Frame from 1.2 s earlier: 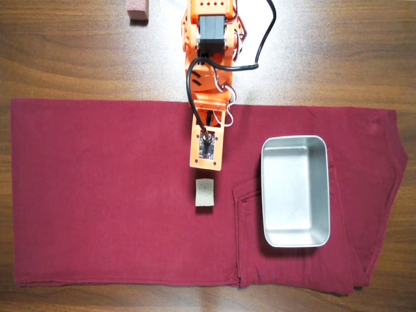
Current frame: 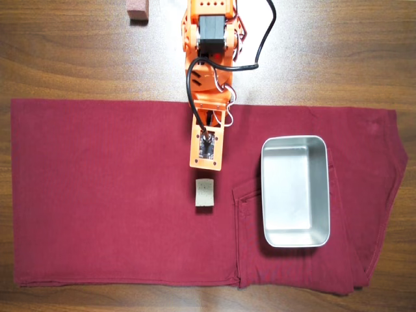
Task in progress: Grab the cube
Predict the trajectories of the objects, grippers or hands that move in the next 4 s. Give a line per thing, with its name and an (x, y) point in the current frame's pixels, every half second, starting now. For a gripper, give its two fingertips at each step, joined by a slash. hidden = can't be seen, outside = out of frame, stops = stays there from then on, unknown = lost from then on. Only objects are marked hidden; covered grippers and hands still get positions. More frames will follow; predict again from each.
beige sponge cube: (205, 192) (205, 192) hidden hidden hidden (276, 211) hidden (276, 201) (276, 201)
orange robot gripper: (203, 158)/(209, 159) (195, 178)/(211, 177) (190, 192)/(219, 190) (192, 194)/(220, 193) (223, 202)/(243, 201) (269, 205)/(295, 196) (277, 188)/(308, 175) (235, 189)/(252, 184) (202, 169)/(207, 170)

